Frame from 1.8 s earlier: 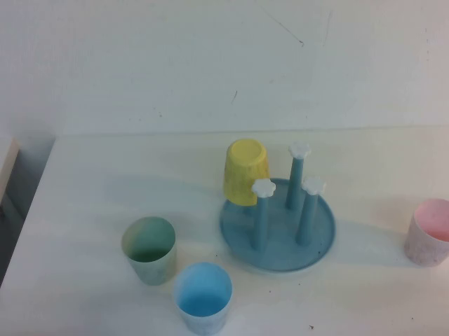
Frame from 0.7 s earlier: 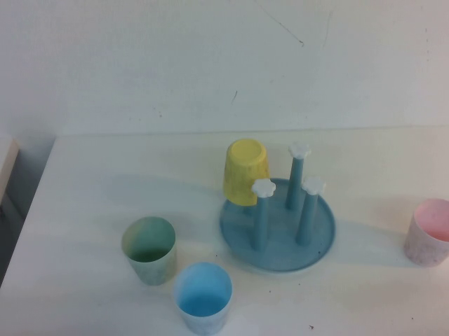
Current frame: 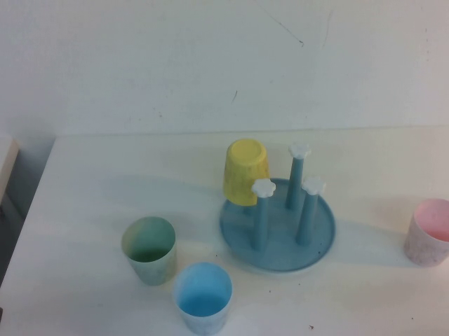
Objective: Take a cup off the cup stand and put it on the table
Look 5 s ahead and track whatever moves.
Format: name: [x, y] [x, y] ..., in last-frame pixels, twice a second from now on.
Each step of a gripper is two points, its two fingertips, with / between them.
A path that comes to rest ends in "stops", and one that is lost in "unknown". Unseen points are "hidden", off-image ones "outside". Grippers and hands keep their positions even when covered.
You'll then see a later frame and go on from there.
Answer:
robot's left gripper: outside [11, 294]/[11, 294] outside [74, 200]/[74, 200] [87, 181]/[87, 181] [17, 223]/[17, 223] [113, 175]/[120, 178] [192, 137]/[233, 158] [235, 130]/[273, 146] [232, 142]/[268, 156] [232, 154]/[265, 167]

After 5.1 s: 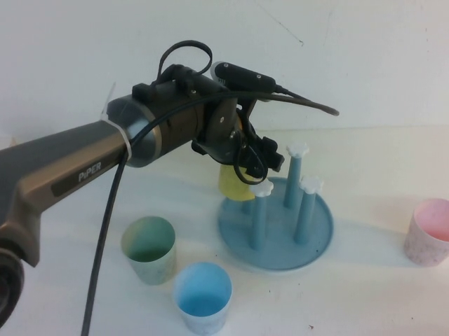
yellow cup: [242, 167] [219, 69] [220, 158] [262, 209] [284, 191] [292, 224] [296, 235] [297, 237] [296, 235] [294, 230] [293, 220]
blue cup stand with pegs: [276, 214] [266, 209] stops
robot's left gripper: [229, 150]/[262, 163] [195, 54]/[238, 68] [192, 154]/[231, 150] [232, 215]/[252, 200] [262, 208]/[262, 181] [273, 250]/[271, 212] [275, 253]/[274, 215] [277, 256]/[276, 218] [276, 254]/[275, 216] [275, 252]/[273, 214] [273, 247]/[270, 209]
robot's right gripper: outside outside outside outside outside outside outside [392, 294]/[398, 279] [340, 279]/[343, 245] [314, 250]/[315, 225] [300, 241]/[300, 239]

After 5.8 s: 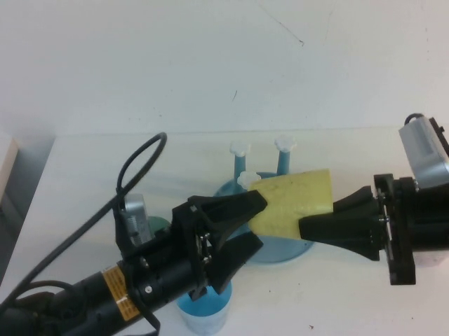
yellow cup: [291, 205] [367, 199] [414, 229] [401, 256] [387, 256] [379, 257] stops
robot's left gripper: [260, 238]/[262, 201] [192, 189]/[193, 187] [109, 168]/[109, 168] outside outside outside outside outside [57, 302]/[60, 303] [81, 317]/[85, 319] [86, 321]/[89, 323]
robot's right gripper: [300, 224]/[301, 223] [379, 223]/[379, 221] [436, 266]/[436, 264] [398, 281]/[398, 279] [371, 274]/[374, 266] [361, 260]/[369, 245] [377, 217]/[388, 198] [393, 238]/[410, 222] [398, 230]/[415, 216] [407, 227]/[425, 212] outside

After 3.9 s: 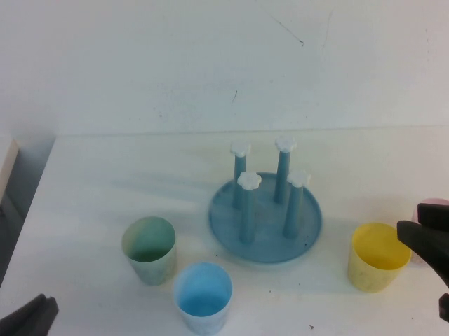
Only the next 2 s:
robot's left gripper: [45, 295]/[49, 296] [80, 316]/[83, 318] [85, 320]/[88, 322] stops
robot's right gripper: [398, 230]/[415, 215] [400, 231]/[417, 217] [441, 218]/outside outside outside

